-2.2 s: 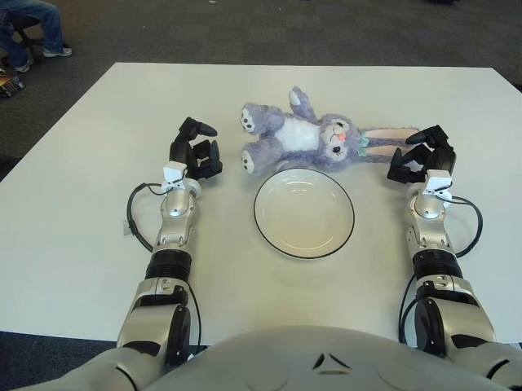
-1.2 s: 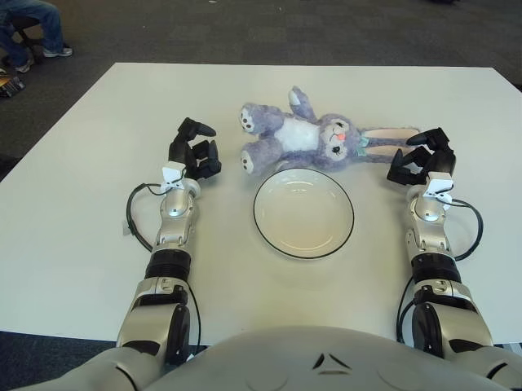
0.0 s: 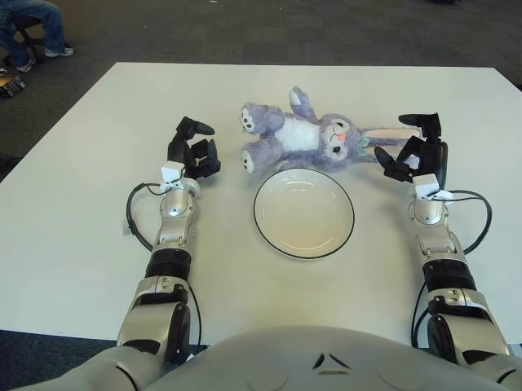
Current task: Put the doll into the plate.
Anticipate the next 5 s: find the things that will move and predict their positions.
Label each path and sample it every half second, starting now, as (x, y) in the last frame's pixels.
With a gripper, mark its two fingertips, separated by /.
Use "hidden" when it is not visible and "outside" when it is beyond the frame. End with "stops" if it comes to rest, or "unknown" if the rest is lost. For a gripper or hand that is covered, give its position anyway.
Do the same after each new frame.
left gripper: (212, 139)/(214, 133) (213, 139)/(215, 133) (214, 140)/(216, 133) (216, 140)/(218, 133) (218, 140)/(221, 132) (221, 140)/(223, 132) (223, 140)/(225, 132) stops
right gripper: (376, 147)/(399, 118) (372, 151)/(405, 102) (370, 153)/(405, 89) (366, 155)/(396, 85) (360, 157)/(383, 84) (352, 159)/(366, 85) (339, 158)/(344, 88) (336, 160)/(334, 94) (332, 162)/(324, 101) (333, 161)/(321, 103) (334, 161)/(318, 105)

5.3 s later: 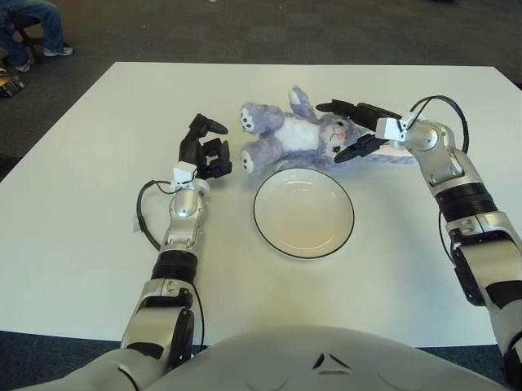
purple plush rabbit doll: (310, 138) (312, 136) (314, 134) (316, 132) (317, 129) stops
right gripper: (334, 160)/(316, 107) (336, 162)/(318, 110) (338, 163)/(321, 114) (338, 163)/(323, 114) (334, 164)/(325, 112) (327, 163)/(329, 109) (321, 163)/(331, 108) (321, 162)/(331, 109) (323, 161)/(329, 114) (326, 162)/(332, 116) (328, 162)/(333, 118)

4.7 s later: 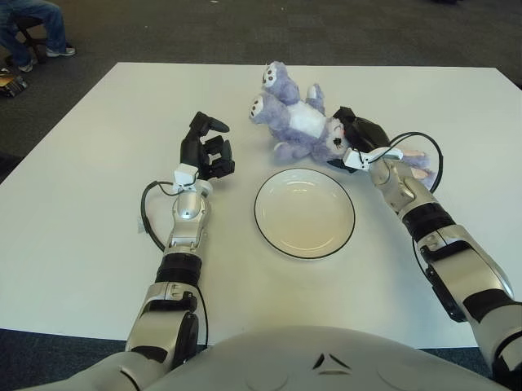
purple plush rabbit doll: (316, 128) (318, 128) (320, 127) (327, 124) (332, 117) (338, 100) (341, 71) (342, 74) (342, 92) (341, 112) (335, 133)
right gripper: (327, 162)/(333, 117) (329, 162)/(333, 118) (331, 162)/(335, 118) (335, 159)/(341, 117) (338, 154)/(350, 113) (345, 141)/(361, 98) (348, 121)/(367, 67) (350, 126)/(367, 69) (356, 143)/(368, 85) (362, 162)/(367, 102) (360, 180)/(360, 119)

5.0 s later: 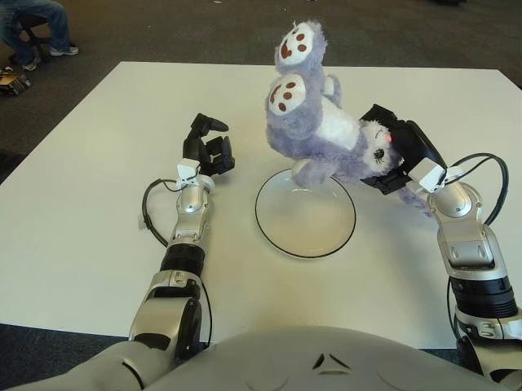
purple plush rabbit doll: (335, 133) (330, 147) (325, 162) (317, 173) (307, 181) (297, 189) (297, 184) (296, 179) (293, 171) (290, 172) (287, 177)
right gripper: (360, 180)/(360, 119) (360, 192)/(353, 131) (359, 204)/(346, 142) (356, 212)/(337, 152) (350, 215)/(326, 159) (344, 218)/(315, 166) (341, 216)/(314, 164) (338, 214)/(313, 162) (334, 209)/(313, 153) (333, 206)/(312, 146) (333, 205)/(311, 139)

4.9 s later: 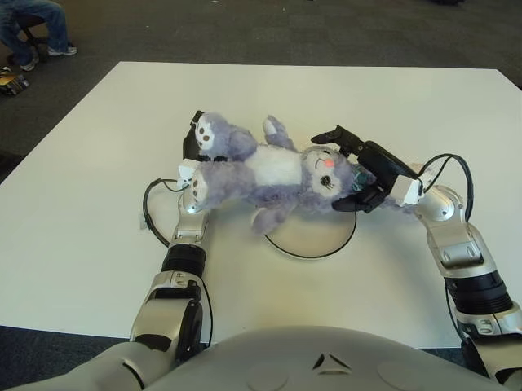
purple plush rabbit doll: (286, 174) (292, 190) stops
right gripper: (332, 205)/(311, 140) (335, 206)/(312, 134) (343, 208)/(315, 130) (353, 199)/(330, 117) (365, 180)/(353, 96) (375, 160)/(381, 72) (383, 145)/(407, 65) (383, 136)/(408, 79) (380, 136)/(399, 97) (378, 138)/(391, 112) (372, 136)/(385, 115)

